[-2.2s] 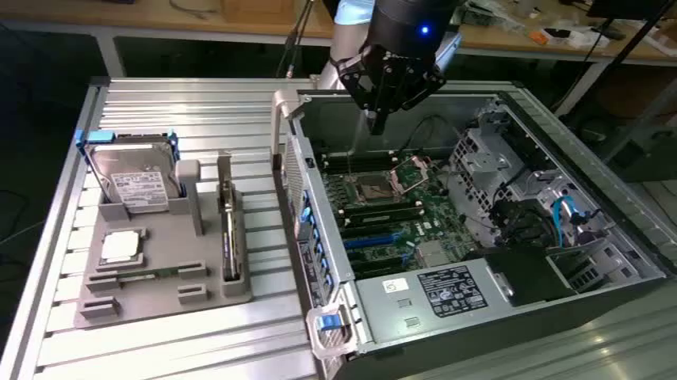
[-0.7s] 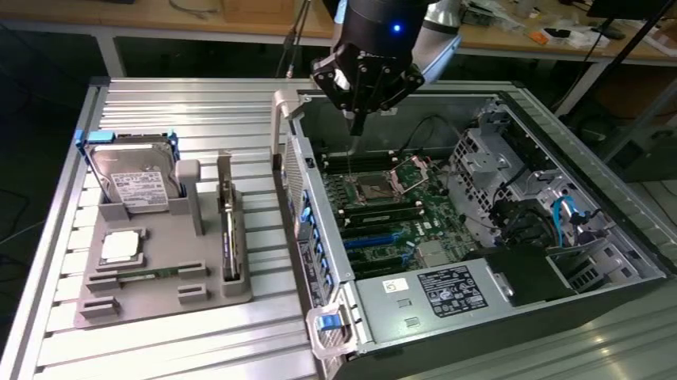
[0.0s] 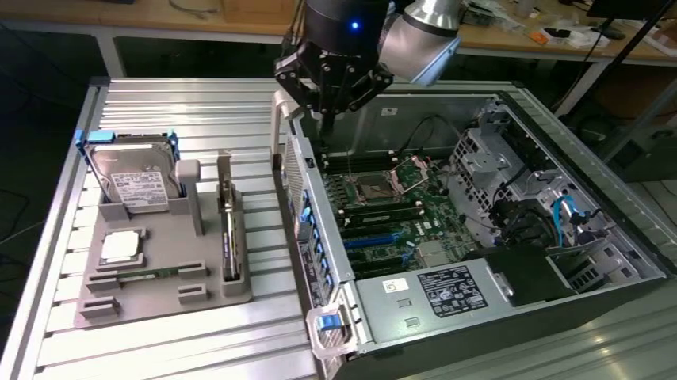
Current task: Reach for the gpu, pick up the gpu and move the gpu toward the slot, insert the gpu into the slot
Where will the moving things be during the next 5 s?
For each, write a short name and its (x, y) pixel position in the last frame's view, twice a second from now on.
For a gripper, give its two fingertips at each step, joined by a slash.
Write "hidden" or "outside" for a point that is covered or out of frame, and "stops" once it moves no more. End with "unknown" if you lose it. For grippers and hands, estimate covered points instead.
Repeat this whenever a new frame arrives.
black two-finger gripper: (323, 136)/(329, 136) (305, 137)/(312, 137) (289, 139)/(295, 139) (273, 139)/(279, 139) (255, 140)/(263, 140) (239, 141)/(246, 141) (222, 141)/(230, 141) (211, 142)/(218, 142) (206, 142)/(214, 142) stops

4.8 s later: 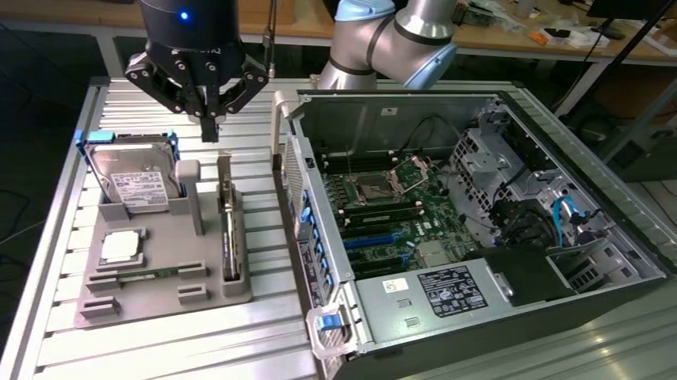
black two-finger gripper: (206, 142)/(214, 142) (202, 145)/(219, 144) (198, 147)/(224, 146) (193, 150)/(229, 148) (192, 157)/(231, 155) (194, 168)/(233, 166) (194, 178)/(233, 175) (197, 188)/(235, 186) (199, 194)/(237, 192) (201, 201)/(238, 197) (202, 206)/(239, 202)

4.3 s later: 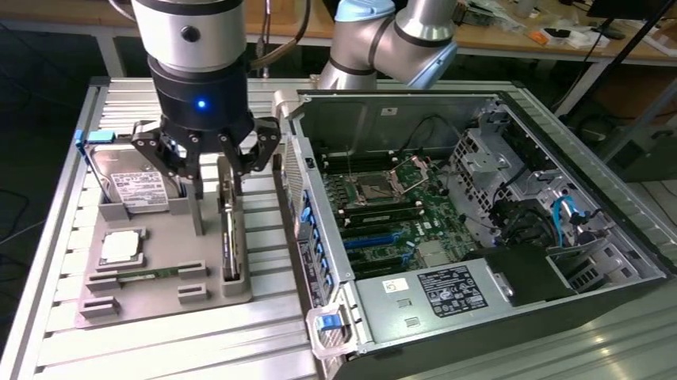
black two-finger gripper: (200, 198)/(238, 195) (202, 204)/(239, 200) (203, 209)/(240, 205) (205, 214)/(241, 210) (207, 219)/(242, 215) (208, 223)/(243, 220) (209, 228)/(243, 225) (210, 232)/(244, 229) stops

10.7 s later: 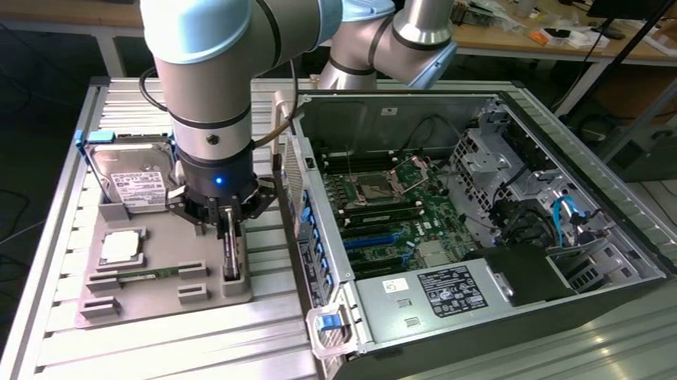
graphics card: (230, 232) (229, 230) (229, 228) (229, 226) (228, 223) (227, 217) (226, 212) (225, 207) (225, 201) (224, 193) (224, 185)
black two-finger gripper: (221, 239)/(237, 236) (221, 236)/(237, 234) (220, 234)/(236, 232) (219, 232)/(236, 229) (218, 228)/(236, 226) (217, 222)/(235, 220) (216, 216)/(235, 214) (216, 212)/(235, 210) (214, 205)/(234, 203) (214, 197)/(234, 195) (212, 189)/(233, 187)

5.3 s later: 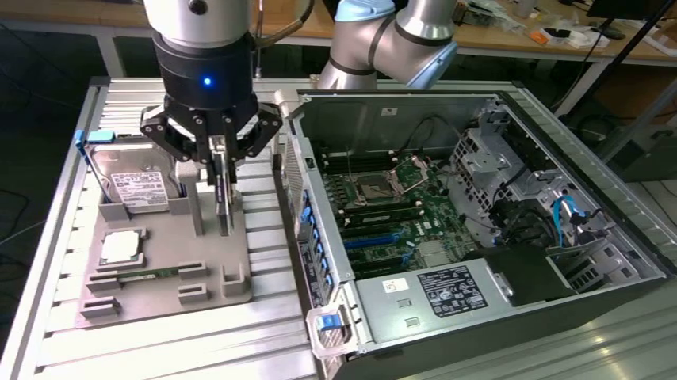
graphics card: (223, 180) (222, 172) (221, 164) (220, 156) (219, 148) (230, 145) (242, 142) (253, 139) (264, 136) (285, 136) (305, 135)
black two-finger gripper: (212, 185)/(233, 183) (210, 175)/(232, 173) (209, 165)/(232, 163) (208, 155)/(231, 153) (206, 145)/(231, 142) (217, 142)/(241, 140) (228, 140)/(252, 138) (240, 138)/(263, 135) (251, 135)/(274, 133) (271, 134)/(293, 133) (290, 133)/(313, 132)

